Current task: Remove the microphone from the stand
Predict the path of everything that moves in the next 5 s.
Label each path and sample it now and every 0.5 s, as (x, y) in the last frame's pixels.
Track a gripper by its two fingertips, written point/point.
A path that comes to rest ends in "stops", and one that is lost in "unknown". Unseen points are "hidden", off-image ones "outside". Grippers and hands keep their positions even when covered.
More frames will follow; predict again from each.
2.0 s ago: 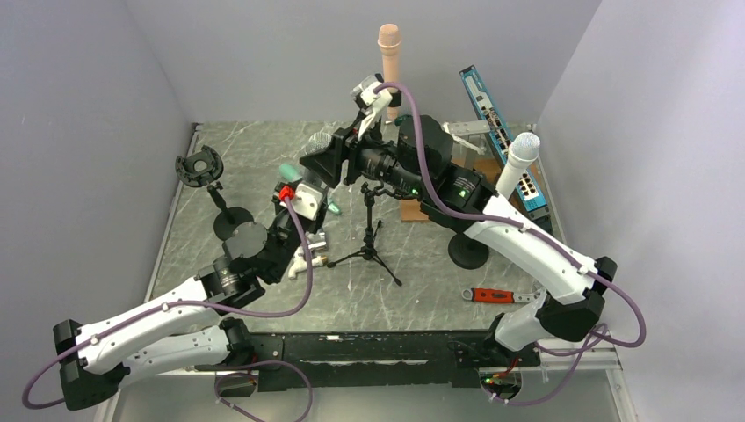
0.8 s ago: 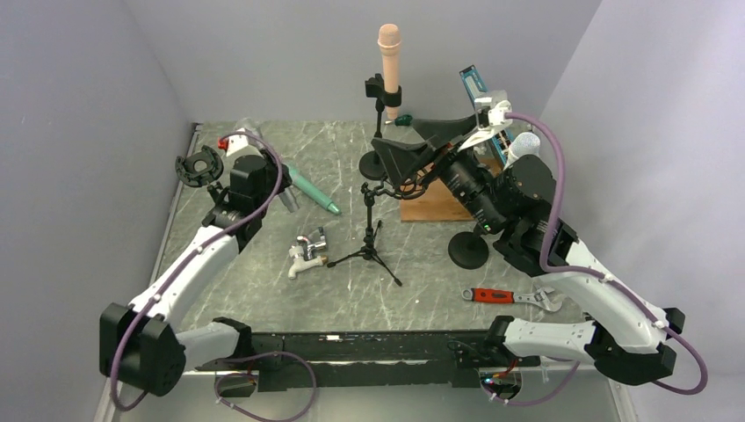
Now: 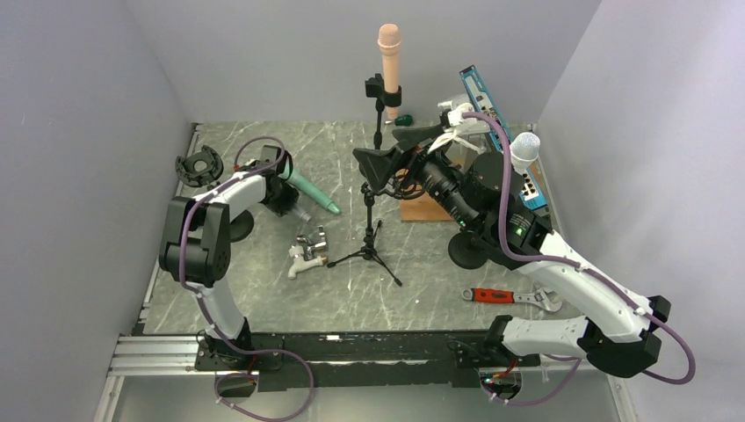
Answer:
robot's left gripper: (286, 212)/(293, 204) (289, 215)/(304, 198) (292, 213)/(308, 194) (296, 188)/(313, 171) (314, 163)/(332, 157) (319, 164)/(338, 164) (336, 194)/(359, 204) (353, 244)/(371, 248) (367, 243)/(387, 234) (369, 246)/(384, 240) (372, 242)/(382, 237)
robot's right gripper: (356, 148)/(393, 130) (362, 175)/(397, 154) (369, 253)/(385, 221) (364, 258)/(391, 258) (370, 240)/(385, 245) (359, 237)/(379, 243) (361, 247)/(392, 238) (378, 252)/(406, 238) (397, 249)/(424, 238) stops

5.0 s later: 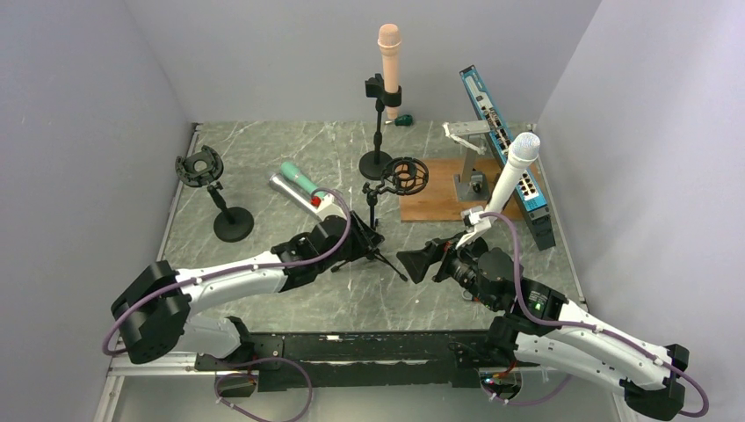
robot's left gripper: (373, 241)/(382, 237) (378, 240)/(382, 238) (381, 243)/(383, 240) (386, 242)/(386, 238) (376, 255)/(377, 243) (358, 231)/(375, 223) (355, 249)/(377, 247) (369, 246)/(383, 244) (374, 245)/(381, 243) stops

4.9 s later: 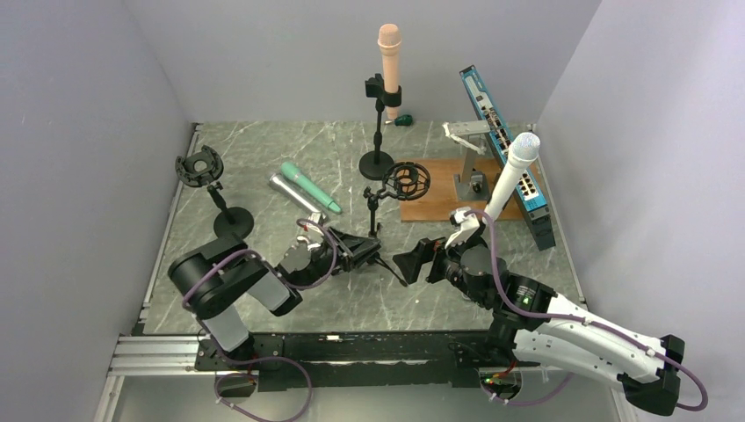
black tripod stand with shock mount: (380, 222) (377, 228) (376, 236) stops
peach microphone: (390, 71) (390, 71) (390, 71) (390, 71) (390, 71) (390, 71) (390, 71) (390, 71) (387, 75) (386, 89) (399, 111)
black round-base stand with clip: (378, 132) (378, 132) (378, 132) (378, 132) (378, 132) (378, 132) (378, 132) (378, 132) (378, 136) (379, 153) (382, 174)
robot's left gripper: (379, 245)/(379, 241) (369, 255)/(371, 243) (356, 246)/(372, 239) (353, 248)/(374, 247) (328, 205)/(359, 214) (295, 153)/(332, 168) (282, 162)/(317, 175) (297, 164)/(330, 180) (300, 164)/(333, 180) (311, 169)/(341, 185) (333, 161)/(358, 186)
robot's right gripper: (395, 255)/(425, 246) (395, 255)/(424, 247) (393, 256)/(423, 247) (395, 254)/(425, 245) (395, 237)/(429, 225) (385, 172)/(426, 163) (373, 92)/(415, 89) (383, 69)/(421, 68) (384, 73)/(398, 71) (376, 99)/(387, 93) (387, 121)/(397, 113)

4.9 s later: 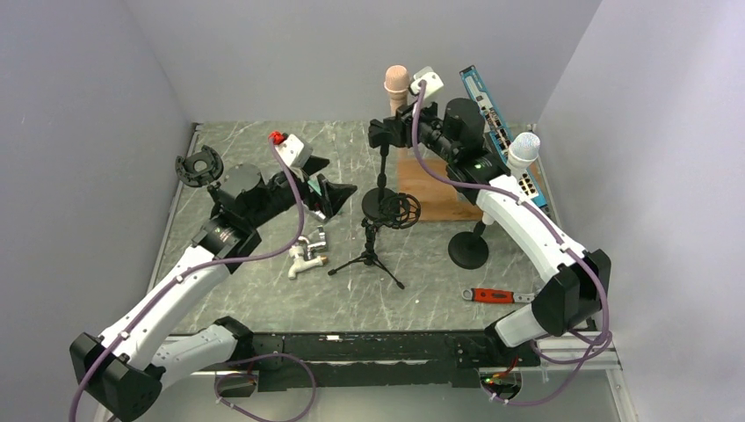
peach microphone: (399, 111) (400, 116) (400, 116) (399, 115) (399, 115) (399, 115) (401, 103) (404, 82) (423, 50) (431, 76) (427, 93)
robot's left gripper: (330, 162)/(355, 186) (354, 136)/(371, 164) (377, 126)/(383, 155) (382, 126)/(386, 153) (375, 145)/(386, 166) (380, 132)/(389, 156) (383, 142)/(386, 149) (381, 141)/(387, 152) (380, 140)/(388, 153) (377, 152)/(386, 165) (379, 163)/(388, 175)
robot's right gripper: (386, 120)/(396, 112) (387, 128)/(396, 120) (383, 128)/(392, 120) (384, 127)/(393, 119) (383, 128)/(392, 120) (383, 128)/(392, 120) (384, 131)/(392, 123) (388, 106)/(397, 98) (400, 57)/(412, 49) (405, 87)/(416, 79) (401, 105)/(411, 97)

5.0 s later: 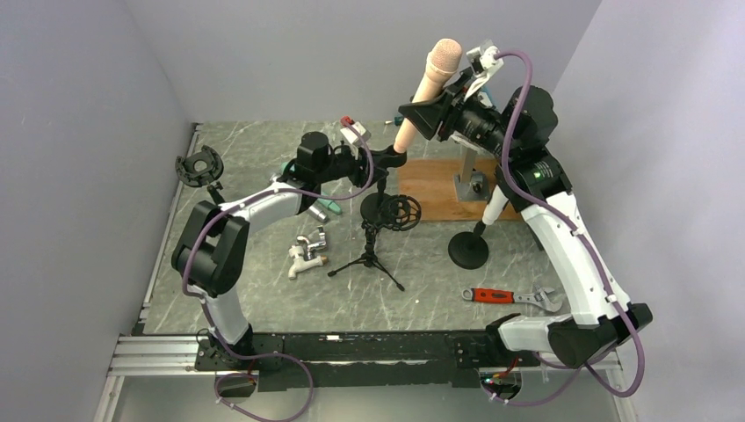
peach microphone: (426, 94) (421, 103) (393, 125) (357, 167) (341, 173) (335, 177) (318, 177) (280, 197) (267, 203) (276, 201) (282, 204)
robot's left gripper: (379, 163)/(388, 175) (370, 170)/(387, 186) (349, 174)/(367, 198) (316, 198)/(334, 220) (322, 211)/(337, 224) (326, 218)/(333, 224) (309, 218)/(318, 221) (280, 230)/(291, 226) (272, 228)/(280, 220) (288, 221)/(295, 214) (286, 222)/(308, 200)
robot's right gripper: (401, 106)/(411, 98) (396, 115)/(404, 107) (371, 138)/(379, 129) (337, 178)/(344, 172) (319, 187)/(325, 184) (313, 192)/(319, 189) (311, 199)/(334, 190) (331, 191)/(359, 182) (344, 193)/(373, 182) (348, 196)/(377, 182) (345, 200)/(375, 185)

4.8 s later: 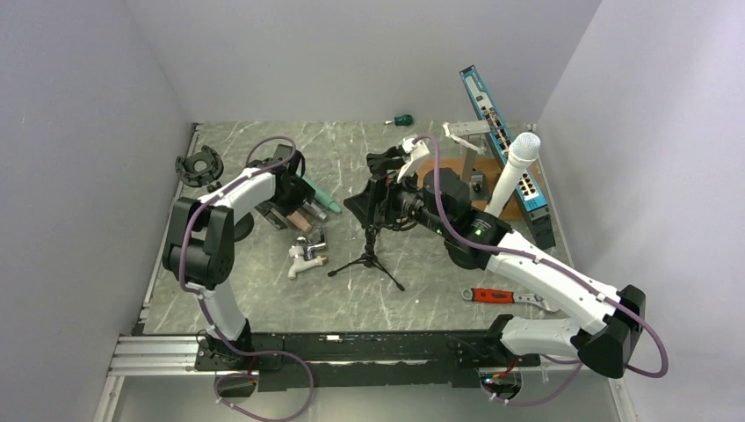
white microphone: (511, 177) (511, 177) (511, 177) (511, 177) (511, 177) hidden (482, 180) (461, 188) (457, 204) (458, 210) (458, 212)
black round-base stand with clip: (474, 233) (474, 233) (474, 233) (474, 233) (474, 233) (474, 233) (464, 228) (451, 227) (432, 244) (424, 254) (421, 258)
robot's left gripper: (286, 226)/(308, 205) (281, 191)/(306, 169) (283, 167)/(311, 167) (286, 176)/(314, 182) (287, 176)/(314, 182) (288, 177)/(314, 183) (296, 180)/(320, 188) (346, 198)/(353, 224) (409, 199)/(411, 232) (432, 193)/(430, 231) (447, 207)/(435, 240)
robot's right gripper: (346, 200)/(375, 186) (353, 182)/(383, 161) (425, 173)/(465, 159) (467, 205)/(509, 208) (485, 181)/(529, 192) (508, 172)/(526, 179) (484, 174)/(501, 174) (443, 190)/(457, 182) (442, 204)/(454, 195) (438, 214)/(449, 205) (440, 216)/(451, 206)

